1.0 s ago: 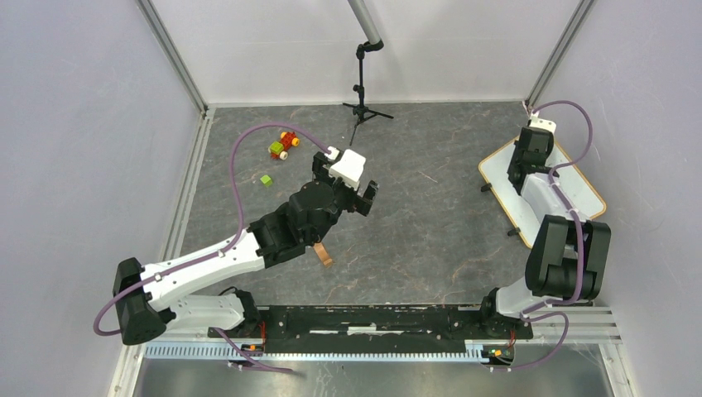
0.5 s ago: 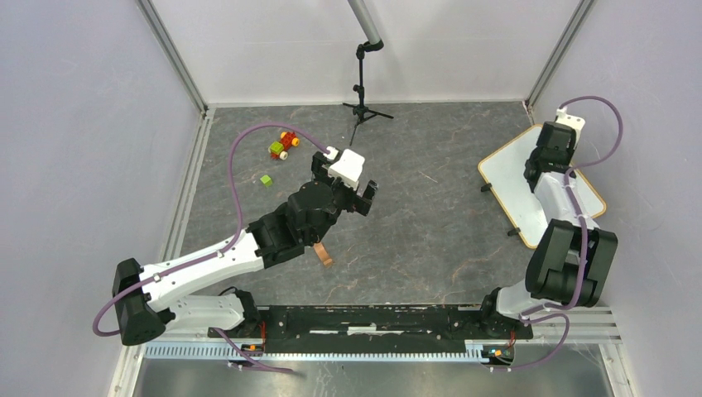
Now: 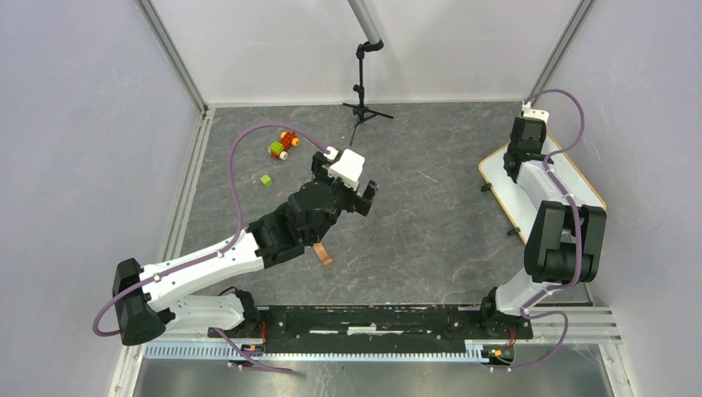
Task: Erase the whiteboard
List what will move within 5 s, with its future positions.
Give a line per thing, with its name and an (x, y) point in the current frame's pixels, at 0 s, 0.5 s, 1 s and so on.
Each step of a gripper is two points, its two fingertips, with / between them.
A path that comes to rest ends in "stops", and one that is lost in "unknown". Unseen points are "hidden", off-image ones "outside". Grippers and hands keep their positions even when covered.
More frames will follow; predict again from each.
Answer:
robot's right gripper: (525, 162)/(531, 163) (565, 165)/(570, 167) (522, 159)/(528, 160) (575, 186)/(581, 189) (550, 196)/(555, 199) (568, 193)/(574, 196) (559, 191)/(565, 193) (542, 177)/(548, 179) (521, 154)/(526, 155) (529, 147)/(534, 148) (545, 145)/(550, 146)

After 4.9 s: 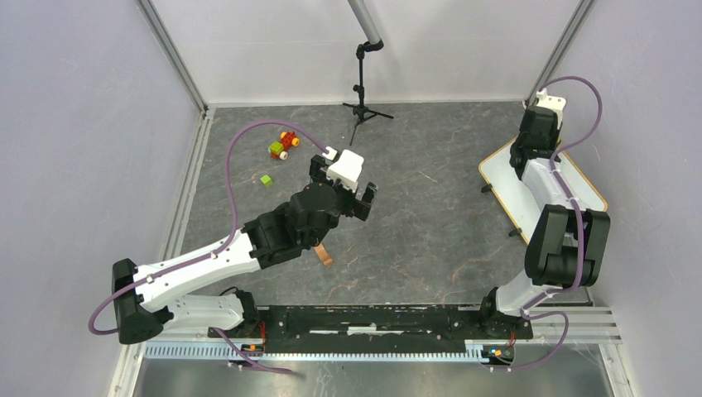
robot's left gripper: (339, 169)/(372, 187) (338, 169)/(372, 186) (339, 169)/(373, 186) (340, 170)/(374, 187) (340, 170)/(374, 188) (345, 172)/(377, 192) (332, 169)/(365, 191) (343, 180)/(373, 204) (338, 179)/(370, 202) (334, 177)/(367, 199) (331, 176)/(365, 195)
robot's right gripper: (546, 147)/(552, 148) (519, 139)/(525, 139) (552, 134)/(558, 134) (530, 148)/(535, 148) (530, 137)/(536, 137) (524, 146)/(529, 146) (496, 181)/(501, 180) (530, 210)/(535, 211) (504, 208)/(509, 208) (485, 189)/(491, 188) (439, 217)/(444, 215)

